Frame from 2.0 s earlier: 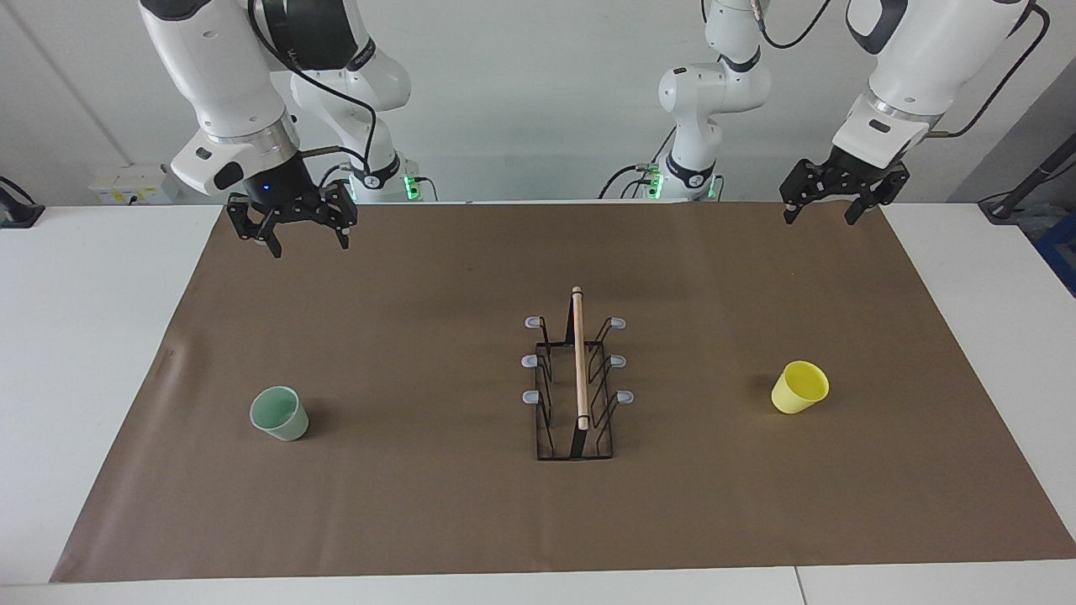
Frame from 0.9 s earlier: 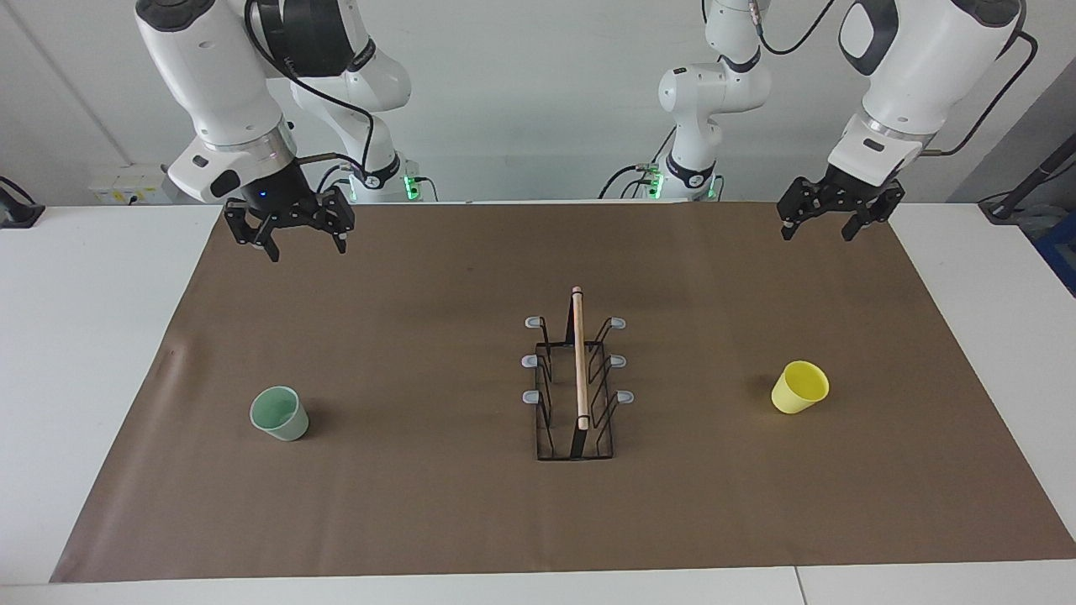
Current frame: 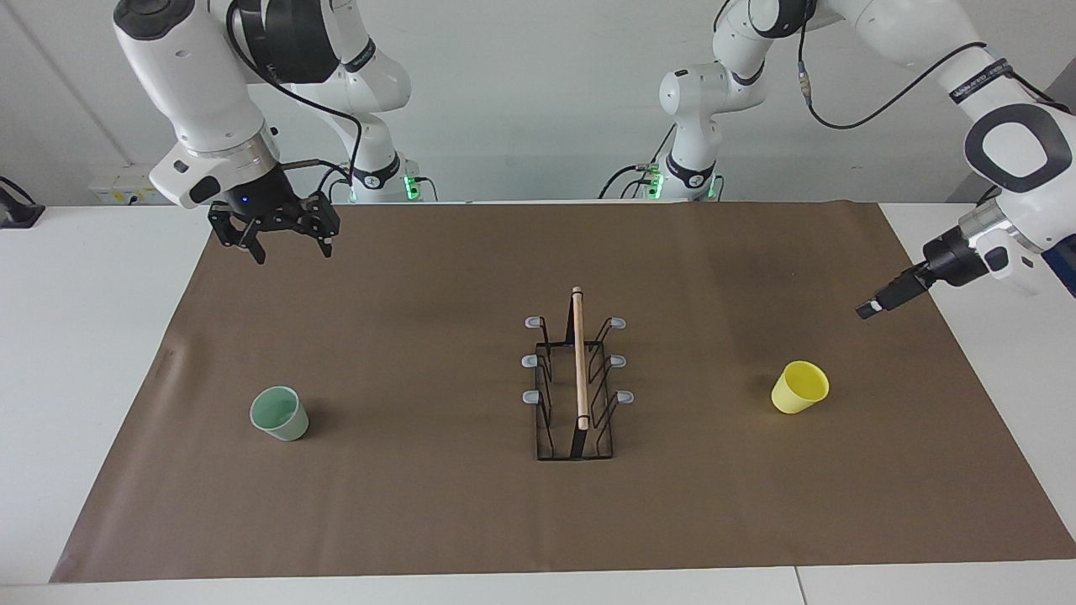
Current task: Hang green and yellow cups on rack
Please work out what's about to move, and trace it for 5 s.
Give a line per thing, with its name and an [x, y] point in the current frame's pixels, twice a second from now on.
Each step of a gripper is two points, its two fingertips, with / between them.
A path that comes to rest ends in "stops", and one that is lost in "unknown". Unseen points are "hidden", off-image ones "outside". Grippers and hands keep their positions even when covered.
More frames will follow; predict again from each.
robot's left gripper: [862, 308]/[881, 295] [888, 363]/[864, 327] [875, 381]/[835, 344] [866, 381]/[823, 349] [850, 381]/[807, 352] [841, 386]/[796, 359] [832, 395]/[787, 369] [826, 402]/[781, 376] [825, 408]/[778, 383] [820, 414]/[774, 389] [820, 417]/[773, 392]
robot's right gripper: [265, 259]/[327, 253] [258, 260]/[319, 247] [251, 282]/[308, 260] [268, 336]/[301, 301] [296, 382]/[297, 342] [341, 402]/[326, 365] [348, 414]/[331, 379] [312, 419]/[296, 385] [297, 426]/[280, 394] [285, 430]/[265, 400] [281, 433]/[258, 405]

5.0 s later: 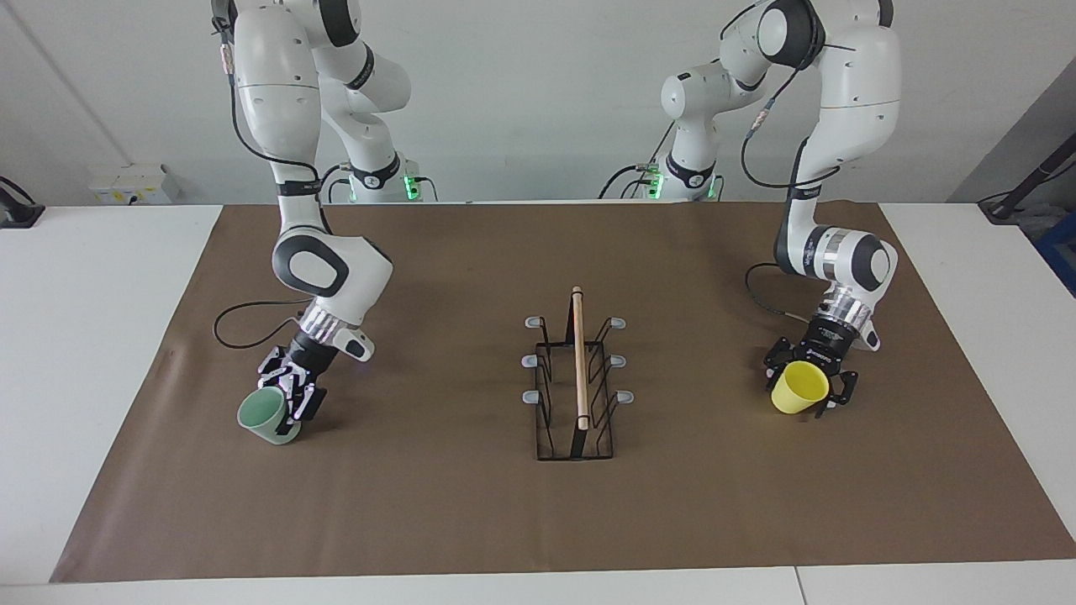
green cup: [267, 415] [264, 417] [265, 417] [264, 414] [262, 411] [265, 404] [279, 389] [303, 368] [344, 338] [397, 312] [424, 287]
yellow cup: [799, 387] [799, 388] [803, 388] [808, 380] [813, 369] [823, 358] [843, 347] [864, 335] [885, 322] [872, 317] [878, 306]
robot's left gripper: [820, 417]/[773, 392] [812, 419]/[772, 398] [808, 419]/[775, 402] [820, 420]/[787, 404] [819, 412]/[793, 393] [825, 393]/[814, 372] [849, 382]/[849, 360] [874, 363]/[883, 341] [894, 353]/[908, 326] [884, 348]/[893, 316] [895, 332]/[902, 298]
robot's right gripper: [281, 433]/[258, 405] [273, 436]/[255, 415] [277, 437]/[259, 417] [288, 431]/[270, 414] [267, 426]/[251, 409] [270, 424]/[260, 404] [277, 410]/[276, 382] [299, 391]/[306, 362] [343, 351]/[360, 322] [394, 333]/[417, 301] [418, 312]/[439, 276]

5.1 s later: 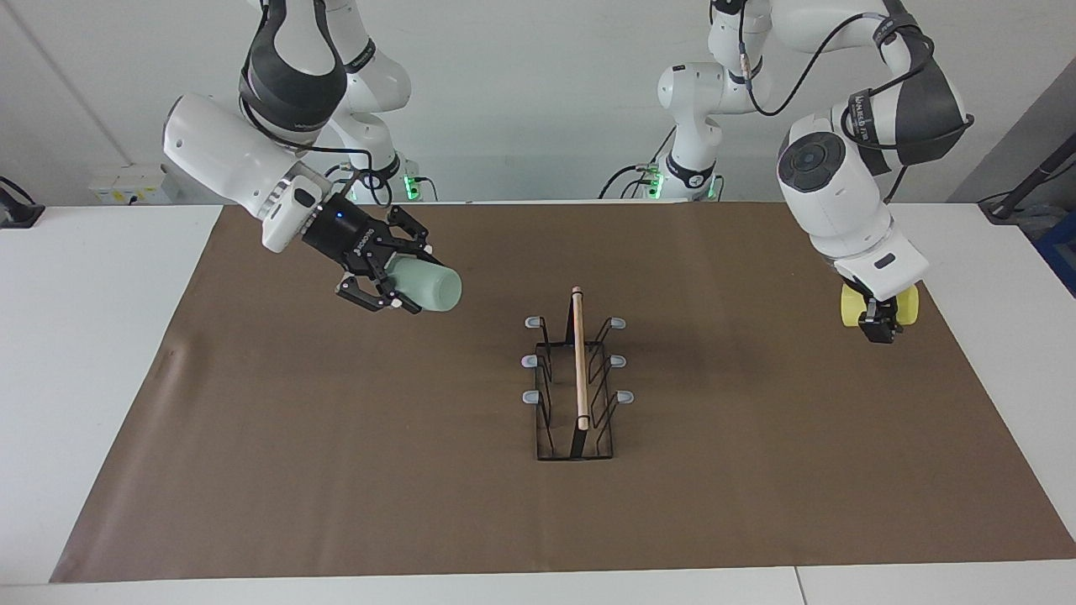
green cup: [427, 284] [464, 288] [501, 292] [533, 297] [541, 308] [540, 313] [540, 325] stops
yellow cup: [879, 304] [875, 303] [871, 302] [866, 300] [854, 296] [829, 281] [801, 279] [782, 281] [762, 281] [720, 295] [679, 303]
robot's left gripper: [898, 331]/[905, 297] [921, 320]/[924, 285] [913, 322]/[914, 288] [896, 324]/[892, 290] [882, 310]/[872, 278] [862, 298]/[854, 266] [833, 298]/[826, 267] [809, 300]/[804, 270] [782, 304]/[780, 274] [750, 316]/[750, 287] [703, 325]/[707, 297]
robot's right gripper: [420, 310]/[441, 273] [437, 299]/[458, 260] [515, 313]/[538, 278] [528, 334]/[552, 303] [540, 334]/[562, 303] [535, 334]/[558, 306] [538, 346]/[558, 319] [533, 348]/[557, 318] [518, 355]/[547, 323] [497, 364]/[524, 332] [458, 387]/[480, 356]

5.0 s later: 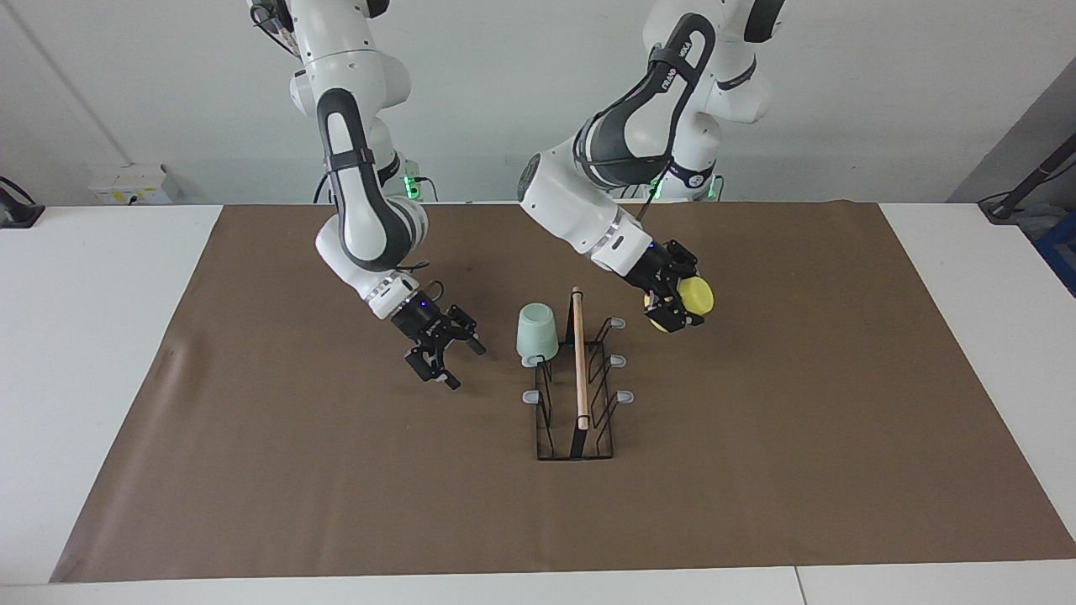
yellow cup: [679, 302] [657, 305] [643, 308] [632, 309] [621, 308] [614, 308] [614, 330] stops
robot's left gripper: [703, 325]/[707, 297] [684, 325]/[686, 299] [668, 330]/[672, 304] [657, 329]/[661, 304] [643, 325]/[649, 301] [638, 325]/[644, 301] [638, 328]/[645, 294] [656, 335]/[660, 299] [719, 354]/[715, 315] [785, 361]/[780, 317] [809, 389]/[815, 346]
robot's right gripper: [458, 387]/[480, 356] [399, 404]/[408, 376] [350, 399]/[341, 374] [329, 375]/[310, 345] [337, 318]/[329, 278] [312, 298]/[340, 255] [306, 278]/[356, 247] [271, 279]/[327, 253] [260, 278]/[320, 257] stops

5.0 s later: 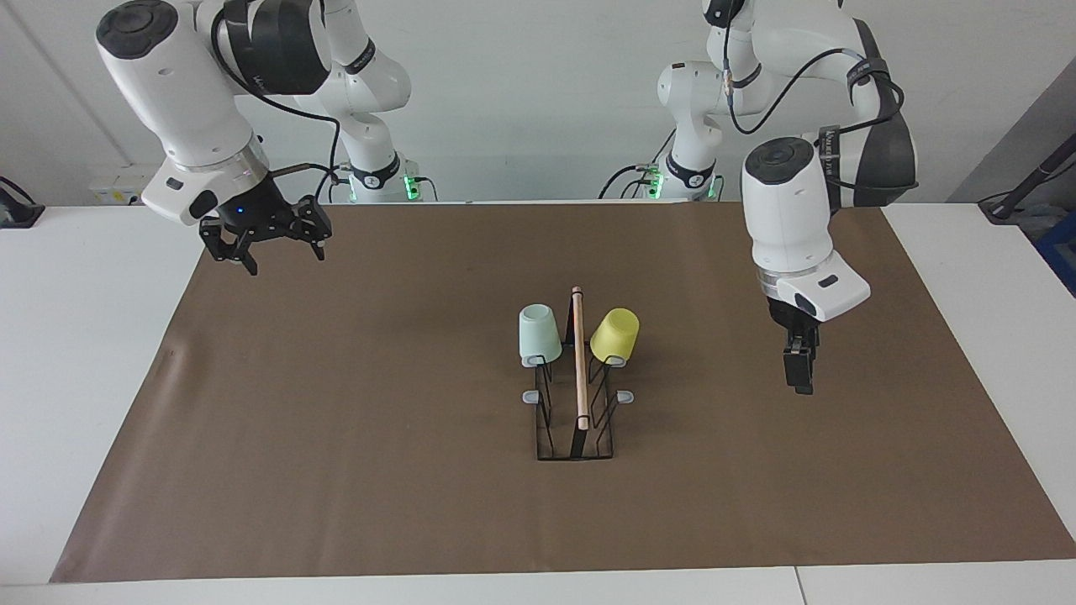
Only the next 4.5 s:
robot's left gripper: [809, 389]/[815, 345] [822, 389]/[844, 353] [827, 357]/[864, 331] [818, 306]/[871, 297] [813, 228]/[868, 225] [802, 217]/[857, 216] [797, 220]/[851, 219] [802, 220]/[855, 218] [803, 231]/[858, 230] [804, 227]/[859, 226]

